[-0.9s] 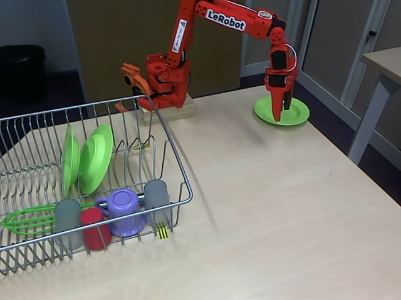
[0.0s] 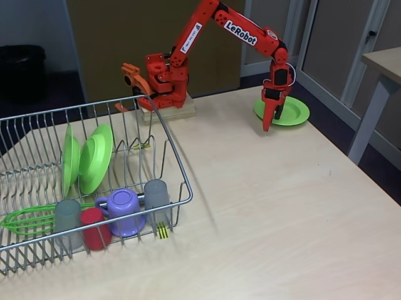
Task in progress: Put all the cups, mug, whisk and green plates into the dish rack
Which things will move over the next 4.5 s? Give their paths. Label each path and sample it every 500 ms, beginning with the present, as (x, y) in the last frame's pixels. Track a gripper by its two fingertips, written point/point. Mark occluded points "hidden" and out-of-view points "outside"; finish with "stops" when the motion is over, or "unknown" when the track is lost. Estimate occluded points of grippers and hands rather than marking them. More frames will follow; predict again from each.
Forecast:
green plate: (281, 111) (280, 111) (279, 110) (280, 110) (282, 116) (269, 116) (256, 114) (234, 115) (188, 122) (142, 129)
gripper: (280, 117)/(270, 131) (278, 118)/(270, 130) (272, 121)/(269, 127) (274, 119)/(273, 121) (280, 112)/(280, 112) (272, 105)/(272, 105) (263, 98)/(263, 98) (236, 76)/(236, 76) (160, 73)/(160, 73) (140, 106)/(140, 106)

